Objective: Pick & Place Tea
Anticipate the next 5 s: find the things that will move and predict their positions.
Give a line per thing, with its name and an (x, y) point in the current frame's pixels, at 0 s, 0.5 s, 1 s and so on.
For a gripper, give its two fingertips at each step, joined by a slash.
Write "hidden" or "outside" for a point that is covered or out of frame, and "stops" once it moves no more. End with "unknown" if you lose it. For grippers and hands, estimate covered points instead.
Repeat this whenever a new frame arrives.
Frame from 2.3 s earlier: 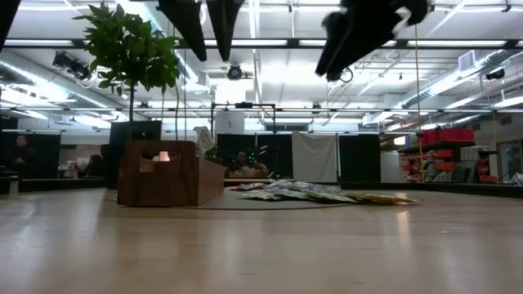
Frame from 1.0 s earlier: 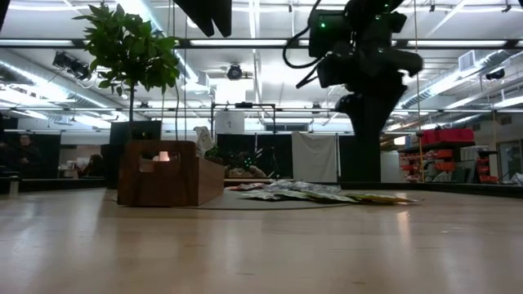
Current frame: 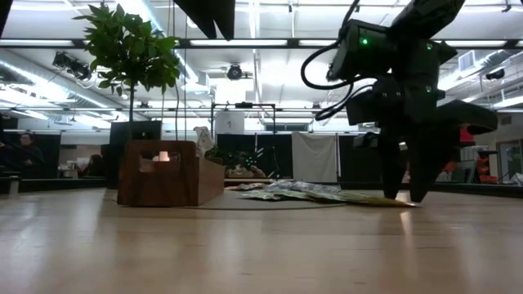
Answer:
yellow tea packet: (379, 200) (375, 200) (360, 156) (342, 101) (307, 43) (299, 2) hidden hidden hidden hidden hidden
robot's left gripper: (213, 40)/(228, 42) (213, 40)/(228, 42) (212, 42)/(227, 43) (212, 42)/(228, 43) (219, 42)/(235, 44) outside outside outside outside outside outside
robot's right gripper: (412, 201)/(387, 199) (406, 220)/(400, 219) (393, 177)/(393, 177) (356, 103)/(356, 103) (320, 52)/(320, 52) (306, 11)/(306, 11) outside outside outside outside outside

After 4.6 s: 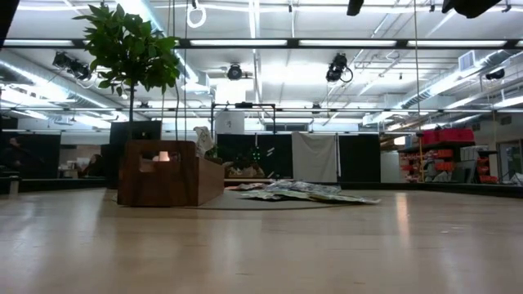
yellow tea packet: hidden hidden hidden hidden (266, 2) (266, 2) (263, 3) (265, 6) (294, 3) (316, 1) hidden
robot's left gripper: outside outside outside outside (253, 13)/(253, 13) (250, 13)/(250, 13) (244, 14)/(244, 14) (244, 18)/(245, 17) (242, 15)/(246, 10) outside outside
robot's right gripper: outside outside outside outside outside outside outside outside outside (331, 3)/(331, 3) outside

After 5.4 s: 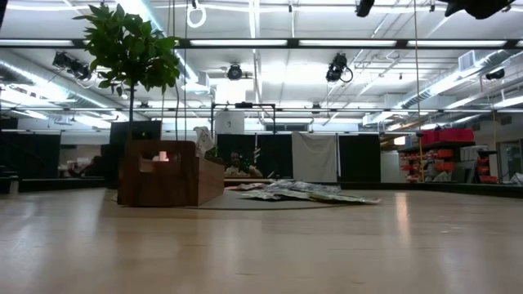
yellow tea packet: hidden hidden hidden hidden (239, 31) (201, 76) (198, 102) (194, 128) (185, 145) (182, 149) (177, 154)
robot's left gripper: outside outside outside outside (209, 25)/(209, 24) (187, 80)/(187, 80) (194, 115)/(195, 115) (190, 118)/(190, 118) (184, 133)/(184, 133) stops
robot's right gripper: outside outside outside outside (328, 1)/(325, 11) (329, 8)/(326, 16) (331, 15)/(327, 22) stops

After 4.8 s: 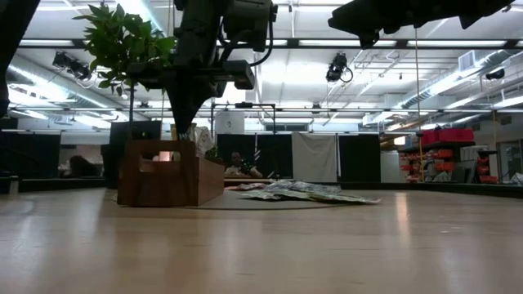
yellow tea packet: (182, 149) (170, 160) (168, 163) (168, 163) (168, 163) (168, 163) (168, 163) (169, 163) stops
robot's left gripper: (181, 133)/(182, 133) (178, 134)/(187, 134) (180, 126)/(191, 126) (209, 58)/(217, 58) (209, 11)/(216, 8) (205, 4)/(212, 1) stops
robot's right gripper: (332, 15)/(329, 23) (332, 15)/(329, 23) (332, 34)/(330, 40) (333, 83)/(333, 86) (314, 112)/(313, 114) (312, 170)/(308, 167) (294, 183)/(291, 179) (291, 190)/(290, 187) (291, 189)/(291, 189) (297, 163)/(297, 163) (303, 172)/(297, 168)

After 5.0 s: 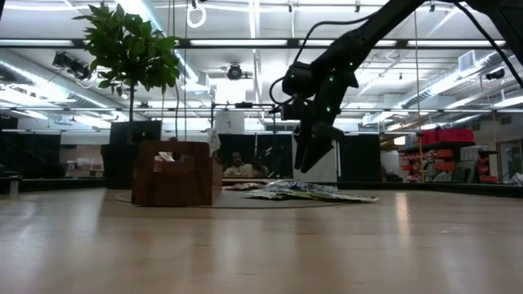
yellow tea packet: (172, 163) (172, 163) (172, 163) (176, 163) (181, 164) (182, 164) (182, 164) (182, 164) (194, 165) stops
orange tea packet: hidden hidden hidden hidden hidden hidden hidden hidden hidden (297, 184) (301, 142)
wooden box: (177, 174) (176, 174) (176, 174) (179, 174) (186, 174) (187, 174) (187, 174) (187, 174) (202, 174) stops
round grey mat: (238, 198) (238, 198) (238, 198) (239, 198) (243, 198) (244, 198) (244, 198) (244, 198) (248, 198) stops
robot's right gripper: (303, 172)/(297, 168) (305, 182)/(297, 176) (305, 192)/(298, 187) (303, 191)/(303, 191) (300, 178)/(300, 178) (293, 161)/(292, 160) (290, 174)/(292, 169) (290, 190)/(293, 185) (294, 189)/(294, 188) (297, 184)/(297, 184) (303, 128)/(303, 128)

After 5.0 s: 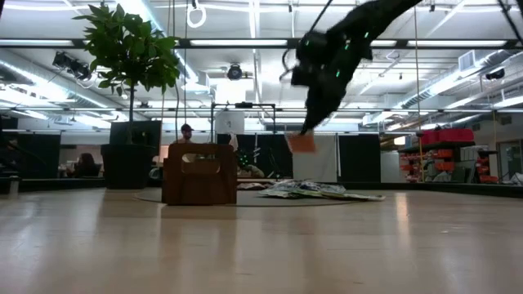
orange tea packet: (301, 142) (304, 24) (305, 2) (303, 2) (297, 1) (280, 2) hidden (260, 13) (250, 56) (252, 38) (254, 20)
robot's left gripper: outside outside outside outside outside outside outside outside (241, 29)/(242, 29) outside outside
robot's right gripper: (303, 128)/(303, 128) (316, 3)/(316, 3) outside outside outside outside outside outside/(360, 18) outside/(398, 8) outside outside

